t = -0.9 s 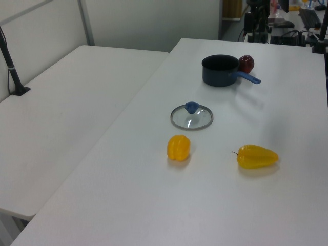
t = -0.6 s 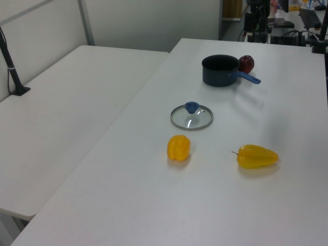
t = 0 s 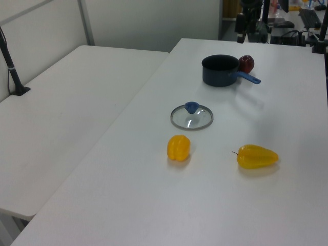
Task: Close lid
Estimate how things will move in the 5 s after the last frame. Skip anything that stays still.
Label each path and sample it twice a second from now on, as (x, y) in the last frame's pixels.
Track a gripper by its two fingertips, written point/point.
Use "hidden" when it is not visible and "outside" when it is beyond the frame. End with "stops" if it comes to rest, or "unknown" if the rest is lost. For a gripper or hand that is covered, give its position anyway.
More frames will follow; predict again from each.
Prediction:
glass lid with blue knob: (192, 116) (192, 116) (192, 116) (192, 116) (192, 116) (191, 113) (194, 98) (205, 72) (214, 60) (218, 56) (218, 58)
robot gripper: (240, 43)/(248, 35) (220, 70)/(227, 59) (200, 93)/(207, 80) (190, 105)/(198, 94) (188, 111)/(195, 103) (188, 109)/(195, 103) (191, 93)/(199, 88) (201, 67)/(211, 60) (210, 55)/(220, 50) (215, 51)/(224, 47) (215, 53)/(225, 48)

